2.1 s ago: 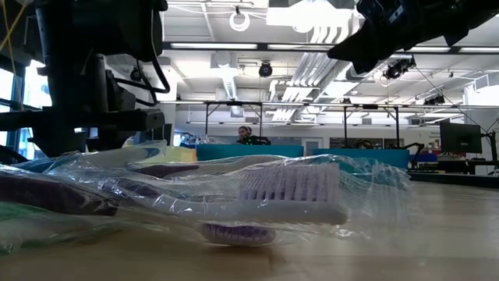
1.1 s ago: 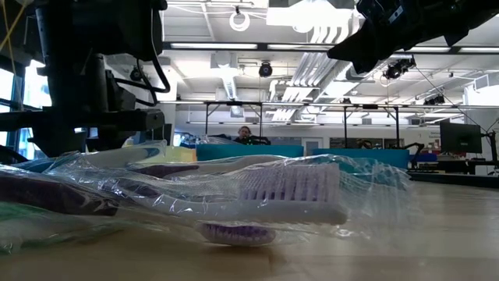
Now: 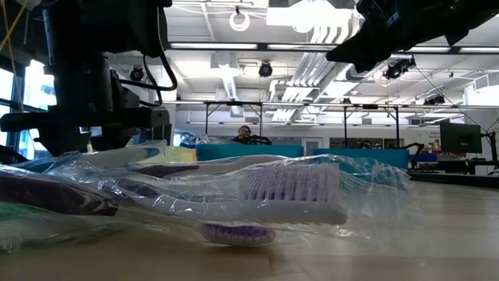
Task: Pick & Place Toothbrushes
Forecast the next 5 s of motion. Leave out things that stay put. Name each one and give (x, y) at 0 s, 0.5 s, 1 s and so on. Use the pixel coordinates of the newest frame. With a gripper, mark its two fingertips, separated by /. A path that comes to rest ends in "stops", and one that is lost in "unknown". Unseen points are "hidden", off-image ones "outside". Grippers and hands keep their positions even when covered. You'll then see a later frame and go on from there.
wrapped purple and white toothbrush: hidden hidden (143, 104) (178, 45) (218, 10) (232, 13) (233, 13) (235, 13) (241, 13) (247, 12) (248, 11)
robot's left gripper: (83, 196)/(104, 196) (95, 196)/(96, 196) (112, 149)/(113, 148) (178, 44)/(179, 43) (221, 17)/(221, 17) (234, 20)/(234, 20) (234, 20)/(235, 20) (235, 19)/(235, 19) (244, 21)/(244, 20) stops
robot's right gripper: (327, 57)/(327, 57) (326, 59)/(326, 60) (330, 45)/(330, 45) (334, 17)/(334, 17) outside outside outside outside outside outside outside

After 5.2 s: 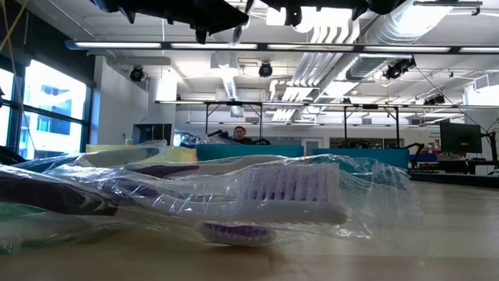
wrapped purple and white toothbrush: (248, 11) (270, 38) (291, 65) (313, 92) hidden hidden hidden hidden hidden hidden hidden
robot's left gripper: (247, 21)/(248, 19) (246, 24)/(249, 16) (239, 16)/(241, 7) (226, 10)/(227, 0) (226, 11)/(227, 2) (226, 12)/(227, 3) (224, 19)/(226, 9) (224, 19)/(226, 10) outside outside (142, 77)/(142, 77)
robot's right gripper: outside outside (279, 19)/(280, 20) (304, 83)/(305, 84) (332, 128)/(333, 129) (333, 130)/(343, 135) (325, 89)/(331, 97) (326, 37)/(327, 46) (323, 30)/(323, 39) (322, 31)/(323, 40) (323, 34)/(323, 43)

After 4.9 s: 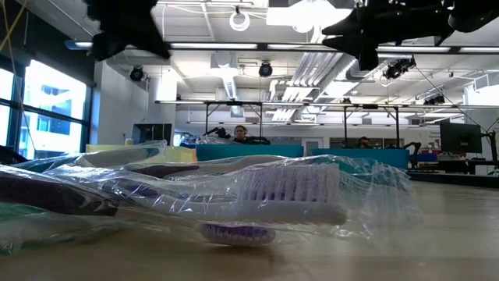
robot's left gripper: (170, 57)/(170, 57) (57, 104)/(57, 104) (45, 115)/(53, 113) (42, 141)/(56, 142) (58, 172)/(70, 172) (62, 179)/(73, 181) (64, 190)/(74, 191) (66, 191)/(68, 191) (71, 190)/(72, 190) (120, 164)/(121, 164) (167, 120)/(168, 120)
robot's right gripper: (322, 32)/(323, 41) (323, 39)/(324, 47) (323, 39)/(324, 47) (323, 40)/(324, 47) (323, 40)/(324, 48) (323, 41)/(324, 48) (323, 41)/(324, 49) (323, 42)/(324, 49) stops

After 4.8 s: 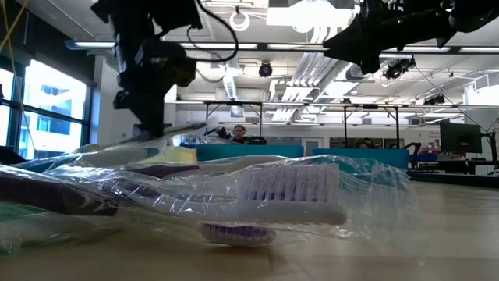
wrapped dark-handled toothbrush: (153, 136) (194, 81) (256, 20) (288, 8) (303, 12) (306, 15) (307, 15) (307, 16) (309, 17) (323, 29) (326, 65)
robot's left gripper: (156, 138)/(157, 138) (197, 85)/(197, 85) outside outside outside (309, 3)/(309, 3) (308, 1)/(309, 1) (309, 1)/(309, 0) (306, 2)/outside (284, 9)/(288, 3) (264, 13)/(268, 10)
robot's right gripper: (324, 45)/(324, 52) (324, 45)/(324, 52) (325, 27)/(323, 35) outside outside outside outside outside outside (312, 1)/(312, 2) (314, 51)/(314, 52)

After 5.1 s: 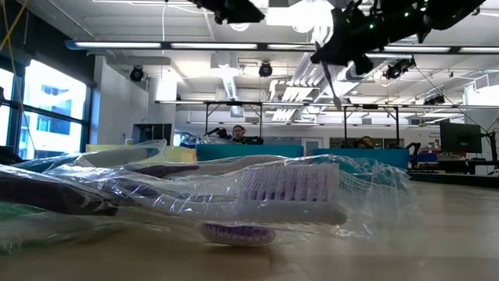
wrapped dark-handled toothbrush: (327, 73) (322, 102) (322, 131) (332, 149) hidden hidden hidden hidden hidden hidden hidden
robot's left gripper: (260, 18)/(264, 16) (249, 32)/(252, 31) (235, 17)/(237, 18) (227, 20)/(230, 22) (224, 23)/(227, 25) (225, 23)/(228, 24) (228, 22)/(230, 23) (237, 9)/(238, 10) outside (236, 4)/(236, 3) outside
robot's right gripper: (312, 59)/(313, 60) (309, 89)/(309, 89) (305, 120)/(306, 120) (325, 142)/(326, 142) (321, 140)/(331, 143) (308, 88)/(313, 93) (303, 58)/(306, 64) (301, 56)/(303, 61) stops

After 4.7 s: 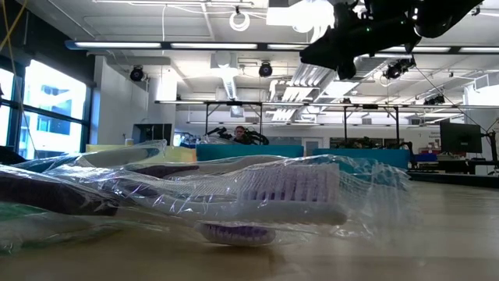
robot's left gripper: outside outside outside (131, 43)/(135, 35) (159, 82)/(155, 79) (175, 112)/(166, 111) (174, 148)/(164, 148) (186, 144)/(174, 145) (189, 158)/(156, 159) (189, 178)/(158, 178) (187, 182)/(157, 181)
robot's right gripper: (301, 54)/(302, 59) (301, 54)/(302, 58) (301, 54)/(302, 59) (301, 58)/(303, 62) (301, 58)/(303, 62) (301, 58)/(303, 62) (302, 59)/(303, 64) (303, 63)/(304, 68) stops

